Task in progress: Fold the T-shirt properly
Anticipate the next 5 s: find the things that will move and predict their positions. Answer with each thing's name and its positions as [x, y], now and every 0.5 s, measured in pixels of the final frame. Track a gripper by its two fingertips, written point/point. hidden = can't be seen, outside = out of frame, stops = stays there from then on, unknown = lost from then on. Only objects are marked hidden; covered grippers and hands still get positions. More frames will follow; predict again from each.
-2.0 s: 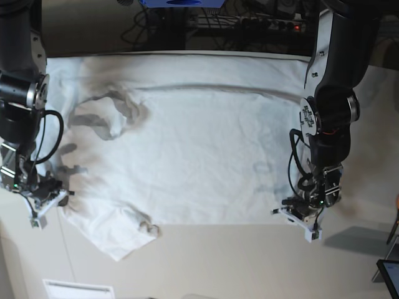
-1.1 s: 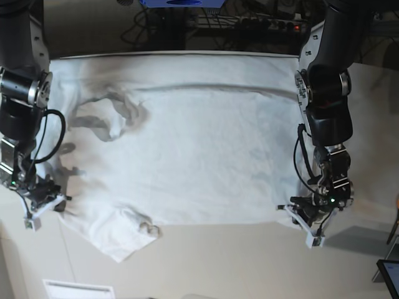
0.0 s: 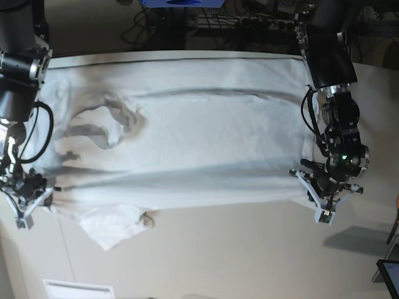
white T-shirt: [171, 136] [169, 126] [168, 121] [168, 120] [168, 120] [168, 120] [168, 120] [168, 120] [168, 119] [169, 117] [170, 114]
robot's left gripper: [313, 191]/[311, 191] [310, 160]/[308, 159] [309, 150]/[307, 150] [306, 149]/[305, 148] [307, 148]/[305, 148] [307, 150]/[305, 150] [307, 150]/[305, 150] [307, 151]/[305, 150] [307, 151]/[305, 151] [307, 151]/[305, 151] [309, 156]/[307, 155]
robot's right gripper: [50, 200]/[49, 200] [47, 183]/[45, 182] [44, 181]/[31, 177] [46, 212]/[26, 210] [90, 232]/[72, 232] [115, 227]/[94, 230] [114, 220]/[93, 223] [108, 219]/[107, 219] [105, 221]/[104, 221] [85, 179]/[83, 179] [86, 140]/[85, 141]

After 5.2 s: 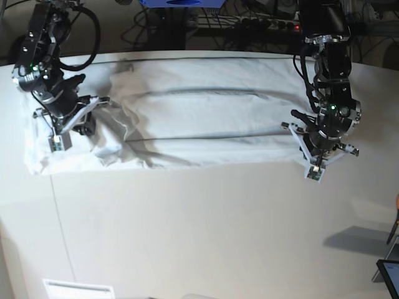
robot's left gripper: [308, 151]/[306, 150] [308, 143]/[307, 142] [306, 143]/[305, 143] [306, 144]/[305, 143] [306, 145]/[304, 144] [306, 136]/[305, 135] [306, 134]/[294, 128] [289, 126]/[288, 126] [298, 105]/[297, 105] [292, 129]/[292, 129] [302, 150]/[302, 150]
robot's right gripper: [95, 131]/[93, 131] [96, 116]/[95, 116] [84, 106]/[82, 106] [99, 102]/[84, 101] [81, 116]/[69, 114] [80, 131]/[68, 129] [82, 141]/[70, 139] [76, 159]/[63, 159] [74, 159]/[62, 158] [76, 157]/[63, 157] [96, 152]/[75, 154]

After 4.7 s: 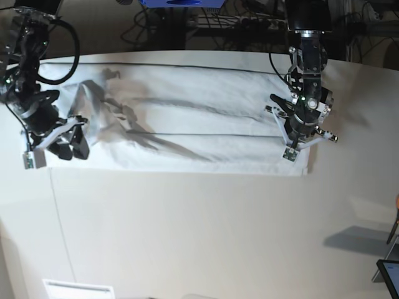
robot's left gripper: [291, 134]/[291, 134] [316, 137]/[316, 137] [328, 118]/[328, 118] [327, 119]/[327, 119] [327, 119]/[327, 119] [328, 119]/[328, 119] [328, 121]/[328, 121] [362, 131]/[349, 132] [346, 132]/[328, 129] [338, 136]/[314, 135] [333, 127]/[311, 126]
robot's right gripper: [92, 154]/[77, 155] [103, 146]/[81, 149] [100, 131]/[99, 131] [116, 106]/[115, 106] [144, 89]/[143, 89] [151, 89]/[135, 91] [131, 95]/[114, 95] [77, 119]/[77, 119] [86, 107]/[86, 107] stops

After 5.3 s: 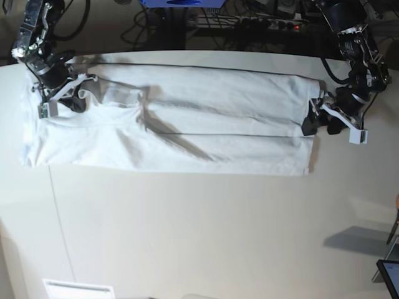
white T-shirt: [166, 119] [166, 119] [166, 119] [163, 119] [160, 120] [155, 120] [142, 121] [136, 121] [134, 121] [130, 121] [130, 121]
robot's left gripper: [325, 129]/[303, 128] [307, 139]/[286, 138] [294, 136]/[289, 136] [292, 135]/[290, 135] [294, 142]/[291, 141] [256, 146]/[254, 145] [212, 148]/[210, 147] [189, 143]/[186, 142] [182, 144]/[180, 143] [169, 151]/[153, 146] [209, 149]/[207, 148]

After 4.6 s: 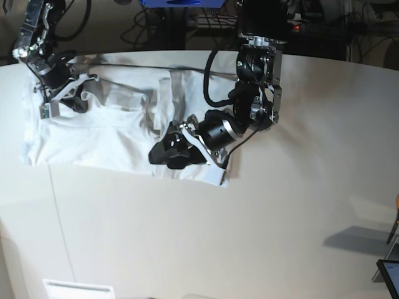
white T-shirt: [130, 121] [130, 121] [130, 121] [132, 122] [160, 124] [166, 124] [166, 124] [166, 124] [166, 124] [166, 124] [156, 129]
robot's left gripper: [165, 159]/[150, 153] [214, 142]/[213, 142] [204, 134]/[204, 134] [210, 131]/[210, 130] [249, 129]/[248, 129] [281, 136]/[281, 136] [301, 111]/[301, 111] [282, 117]/[282, 117] [273, 122]/[273, 122] [273, 123]/[273, 123] [254, 125]/[254, 125]
robot's right gripper: [88, 108]/[87, 108] [88, 108]/[87, 108] [88, 108]/[87, 108] [88, 119]/[81, 120] [71, 128]/[49, 127] [71, 137]/[53, 133] [65, 131]/[48, 124] [72, 127]/[54, 121] [84, 129]/[66, 124] [93, 124]/[83, 122] [83, 127]/[81, 127]

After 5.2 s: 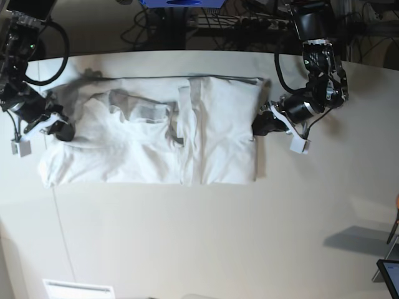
white T-shirt: [152, 131] [140, 135] [142, 135] [139, 141] [133, 149] [139, 152] [145, 153] [150, 153] [154, 152] [151, 153] [148, 153]
robot's left gripper: [250, 126]/[250, 126] [225, 130]/[224, 130] [223, 131]/[223, 131] [223, 134]/[223, 134] [205, 135]/[205, 135] [200, 138]/[200, 138] stops
robot's right gripper: [74, 137]/[73, 137] [83, 140]/[82, 140] [100, 144]/[99, 144] [90, 155]/[88, 155] [90, 164]/[88, 164] [106, 170]/[103, 170] [132, 162]/[130, 163] [147, 159]/[145, 160] [168, 160]/[166, 161] [165, 157]/[156, 162] [173, 149]/[153, 159]

